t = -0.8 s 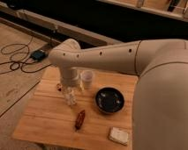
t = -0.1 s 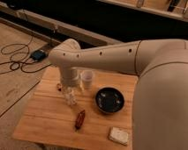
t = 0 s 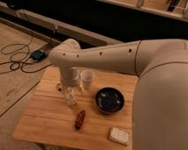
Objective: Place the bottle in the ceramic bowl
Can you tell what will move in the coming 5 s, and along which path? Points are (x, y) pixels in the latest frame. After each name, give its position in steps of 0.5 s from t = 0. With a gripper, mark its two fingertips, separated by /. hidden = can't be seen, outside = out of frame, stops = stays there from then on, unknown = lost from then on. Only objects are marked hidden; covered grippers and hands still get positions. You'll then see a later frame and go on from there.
robot's right gripper: (65, 96)/(84, 95) (65, 96)/(84, 95) (65, 96)/(84, 95) (65, 96)/(84, 95) (65, 97)/(83, 95) (60, 99)/(77, 93) (63, 95)/(78, 88) (60, 96)/(76, 89) (60, 97)/(75, 89) (63, 99)/(73, 93) (68, 96)/(70, 95)

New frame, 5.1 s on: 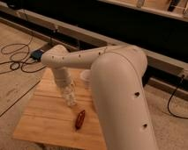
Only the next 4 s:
small white bottle: (69, 96) (75, 89) (88, 85) (99, 84) (106, 87) (109, 92) (110, 95) (110, 97) (111, 98)
robot's right gripper: (69, 96)/(70, 95) (75, 90)/(76, 89) (88, 84)/(89, 84) (97, 82)/(99, 82) (105, 86)/(106, 86) (104, 91)/(113, 89) (100, 94)/(120, 91) (101, 96)/(121, 92) (100, 95)/(120, 91)

